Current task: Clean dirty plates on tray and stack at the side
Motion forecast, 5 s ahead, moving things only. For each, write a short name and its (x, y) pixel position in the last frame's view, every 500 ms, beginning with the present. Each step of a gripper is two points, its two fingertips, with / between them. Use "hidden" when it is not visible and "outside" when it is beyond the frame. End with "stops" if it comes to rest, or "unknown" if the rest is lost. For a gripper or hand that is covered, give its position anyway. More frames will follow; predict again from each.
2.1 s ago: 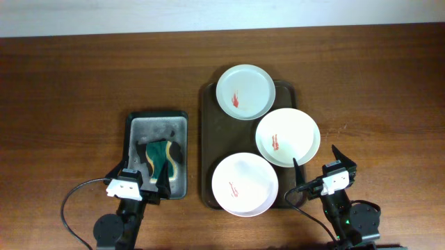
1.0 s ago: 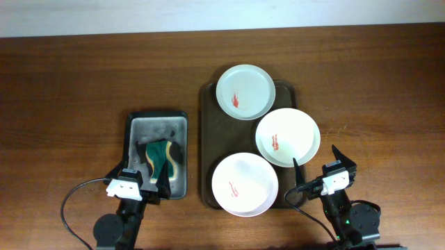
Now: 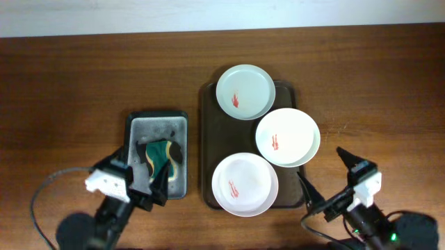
green and yellow sponge: (161, 160) (161, 160) (162, 162) (163, 164) (163, 166) (162, 166) (163, 166) (165, 165) (164, 166) (165, 160) (178, 150)
robot's left gripper: (127, 145)/(168, 159) (136, 146)/(172, 150) (145, 160)/(176, 158) (164, 160)/(164, 160) (150, 149)/(169, 145) (152, 152)/(165, 150) (162, 176)/(175, 172) (157, 167)/(174, 164) (163, 159)/(164, 159) (162, 148)/(162, 148) (176, 150)/(176, 150)
robot's right gripper: (299, 173)/(336, 150) (281, 161)/(310, 145) (286, 178)/(317, 176) (285, 174)/(315, 172) (284, 173)/(315, 171) (284, 173)/(315, 171) (284, 173)/(315, 171) (286, 174)/(310, 174) (285, 181)/(309, 181) (283, 180)/(301, 181) (272, 176)/(275, 177)

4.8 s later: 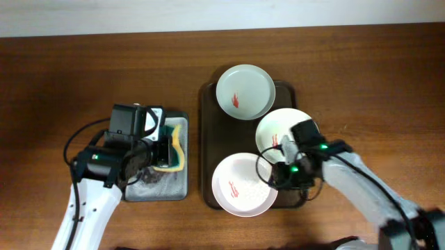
pale pink plate: (245, 185) (242, 168) (242, 165) (242, 163) (241, 161) (237, 160) (233, 159) (232, 159) (247, 156) (258, 155) (243, 148)
cream white plate: (288, 138) (292, 130) (293, 129) (294, 128) (295, 127) (293, 127) stops
green and yellow sponge: (169, 148) (192, 152) (214, 156) (227, 163) (240, 169) (217, 165) (186, 158) (161, 154) (161, 160) (161, 165) (161, 165)
robot's left gripper: (168, 146)/(168, 146) (189, 151)/(189, 151) (239, 158)/(239, 158) (222, 162)/(222, 162) (243, 160)/(243, 160) (208, 157)/(208, 157) (194, 141)/(194, 141) (157, 157)/(157, 157) (156, 161)/(156, 161) (149, 157)/(167, 155) (140, 150)/(174, 148)
robot's right gripper: (269, 184)/(282, 184) (272, 164)/(272, 164) (273, 167)/(273, 167) (271, 168)/(271, 168) (271, 164)/(272, 164) (270, 164)/(270, 164) (263, 166)/(268, 167) (260, 161)/(260, 161) (270, 163)/(270, 163) (290, 149)/(291, 149) (273, 147)/(273, 147)

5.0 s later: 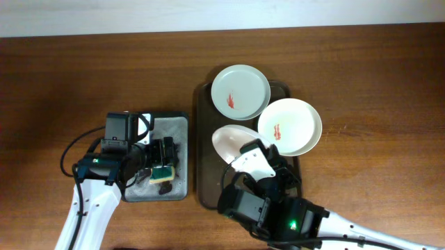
pale pink plate: (243, 148) (247, 146) (244, 144) (282, 139) (348, 133) (370, 139) stops
cream white plate: (290, 127) (290, 127) (290, 127) (290, 127) (290, 127) (290, 127) (291, 128) (279, 140) (258, 159) (250, 167) (250, 167)
robot's left gripper: (140, 150)/(174, 148) (140, 150)/(174, 148) (140, 150)/(174, 148) (140, 150)/(174, 148) (140, 150)/(174, 147) (140, 150)/(174, 147) (140, 150)/(174, 147) (140, 149)/(174, 147) (143, 148)/(177, 146) (167, 172)/(167, 172) (146, 156)/(167, 153)
robot's right gripper: (273, 147)/(273, 147) (275, 144)/(275, 144) (272, 139)/(272, 138) (279, 144)/(279, 144) (362, 139)/(362, 139) (381, 142)/(391, 163) (316, 120)/(326, 121) (313, 152)/(313, 152) (278, 153)/(295, 151) (281, 161)/(297, 158) (281, 161)/(297, 158)

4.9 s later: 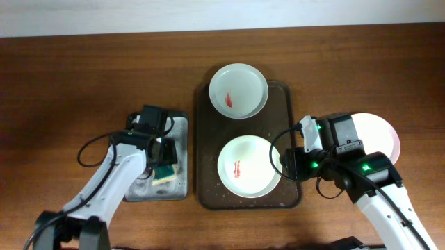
cream white plate: (250, 167) (250, 167) (250, 167) (250, 167) (250, 167) (249, 165) (246, 159) (245, 157) (243, 158) (238, 161) (254, 158)
green and yellow sponge: (163, 169) (164, 170) (165, 173) (165, 174) (183, 162) (213, 149) (244, 163) (251, 157) (243, 153) (214, 153) (165, 148)
robot's left gripper: (146, 160)/(170, 156) (155, 160)/(168, 158) (167, 164)/(167, 164) (157, 167)/(174, 164) (166, 160)/(166, 160) (222, 146)/(222, 146) (248, 159)/(248, 159) (243, 143)/(243, 143) (239, 153)/(239, 153) (211, 148)/(211, 148) (156, 148)/(157, 148)
robot's right gripper: (280, 161)/(297, 158) (281, 163)/(298, 161) (280, 163)/(299, 161) (281, 163)/(299, 162) (283, 160)/(298, 159) (275, 160)/(275, 160) (274, 160)/(274, 160) (273, 162)/(273, 162) (271, 163)/(271, 163) (268, 164)/(268, 164) (297, 153)/(297, 153)

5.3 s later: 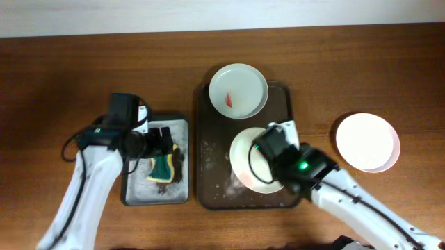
cream white plate: (259, 160) (257, 142) (255, 140) (258, 138) (262, 141) (286, 135) (350, 118) (367, 137) (369, 142) stops
pale blue plate: (238, 91) (238, 91) (238, 91) (238, 91) (238, 91) (238, 91) (238, 91) (238, 91) (244, 103) (251, 119) (252, 138)
robot's right gripper: (291, 154)/(291, 154) (287, 141)/(287, 141) (286, 140)/(286, 140) (289, 137)/(289, 137) (291, 141)/(291, 141) (290, 137)/(290, 137) (368, 127)/(368, 128) (381, 128)/(392, 147) (265, 91)/(282, 89) (269, 101)/(269, 101) (278, 154)/(280, 156)

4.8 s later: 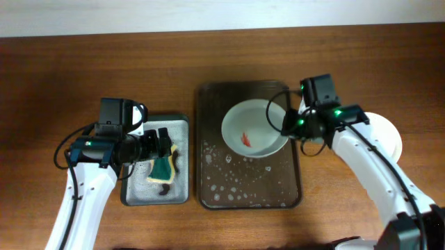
pale blue plate: (255, 128) (248, 153) (248, 153) (248, 153) (248, 153) (248, 153) (248, 152) (249, 152) (248, 152) (250, 151) (245, 152)
green and yellow sponge: (162, 166) (162, 166) (163, 166) (163, 172) (164, 173) (164, 175) (195, 138) (241, 148) (232, 153) (254, 149) (222, 149)
robot's left gripper: (136, 148)/(170, 142) (136, 148)/(170, 142) (155, 164)/(171, 162) (153, 160)/(172, 157) (154, 163)/(172, 161) (167, 171)/(167, 171) (199, 130)/(199, 130) (253, 149)/(253, 149) (225, 147)/(225, 147) (260, 150)/(260, 150) (219, 146)/(219, 146)
robot's right gripper: (287, 131)/(287, 131) (271, 142)/(285, 146) (278, 158)/(294, 156) (278, 160)/(293, 159) (278, 160)/(293, 159) (278, 154)/(295, 152) (275, 150)/(279, 150) (278, 151)/(278, 151) (276, 153)/(276, 153) (278, 153)/(278, 153) (274, 154)/(275, 154)

